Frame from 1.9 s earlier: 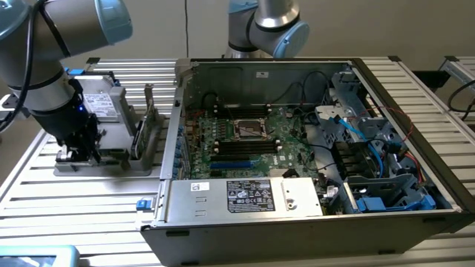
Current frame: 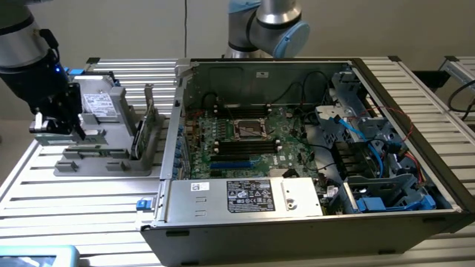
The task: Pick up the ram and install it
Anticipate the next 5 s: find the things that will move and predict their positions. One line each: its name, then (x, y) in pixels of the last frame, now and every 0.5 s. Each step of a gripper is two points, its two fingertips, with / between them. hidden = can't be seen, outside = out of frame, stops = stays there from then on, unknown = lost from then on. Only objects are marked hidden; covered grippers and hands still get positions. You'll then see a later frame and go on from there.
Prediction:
green RAM stick: (70, 139) (66, 132) (61, 124) (58, 115) (55, 105) (55, 94) (57, 82) (64, 74) (76, 69) (88, 63) (103, 62)
gripper: (80, 139)/(80, 140) (75, 131)/(74, 132) (71, 123)/(70, 124) (68, 114)/(67, 114) (65, 104)/(65, 104) (65, 93)/(65, 94) (68, 81)/(67, 82) (75, 71)/(75, 72) (87, 65)/(87, 66) (101, 61)/(101, 61) (116, 58)/(116, 59)

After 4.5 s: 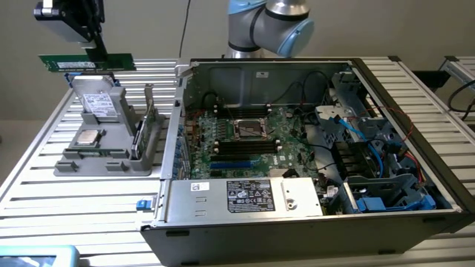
green RAM stick: (88, 63) (103, 62) (118, 60) (134, 59) (150, 58) (166, 57) (183, 56) (198, 55) (214, 55) (224, 55) (236, 56)
gripper: (101, 61)/(101, 61) (116, 58)/(116, 59) (131, 57)/(131, 58) (147, 57)/(147, 58) (163, 56)/(162, 57) (178, 56)/(178, 57) (193, 55)/(193, 55) (208, 54)/(208, 55) (223, 54)/(223, 54) (237, 54)/(237, 55) (250, 55)/(250, 56)

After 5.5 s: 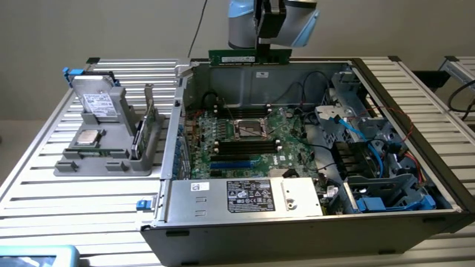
green RAM stick: (250, 57) (250, 57) (251, 57) (251, 57) (251, 56) (251, 58) (251, 61) (251, 63) (250, 66) (250, 69) (250, 73)
gripper: (262, 55)/(262, 56) (265, 54)/(265, 54) (264, 53)/(264, 54) (263, 53)/(264, 54) (263, 54)/(263, 54) (262, 55)/(263, 56) (262, 57)/(262, 57) (261, 60)/(262, 61) (261, 63)/(261, 64) (260, 67)/(260, 67) (261, 71)/(261, 71)

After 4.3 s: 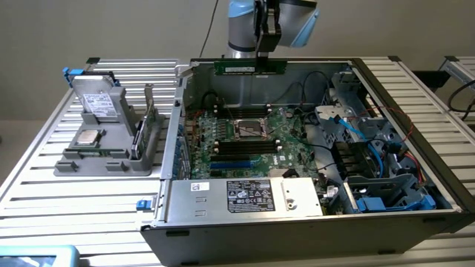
green RAM stick: (250, 67) (250, 72) (250, 76) (250, 80) (249, 84) (250, 88) (250, 92) (251, 95) (251, 97) stops
gripper: (261, 65)/(261, 66) (261, 69)/(261, 70) (261, 74)/(261, 74) (260, 78)/(260, 78) (260, 82)/(260, 82) (259, 86)/(259, 86) (259, 89)/(259, 90) (260, 93)/(260, 93) (261, 95)/(261, 95) stops

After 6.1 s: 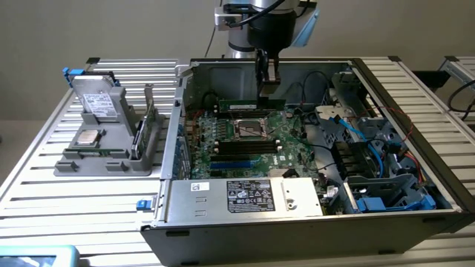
green RAM stick: (252, 105) (251, 107) (251, 109) (251, 111) (251, 113) (251, 114) (252, 116) stops
gripper: (262, 103)/(262, 104) (261, 106)/(261, 106) (261, 108)/(261, 109) (260, 109)/(260, 110) (260, 111)/(260, 112) (261, 113)/(261, 113) (262, 114)/(262, 115) stops

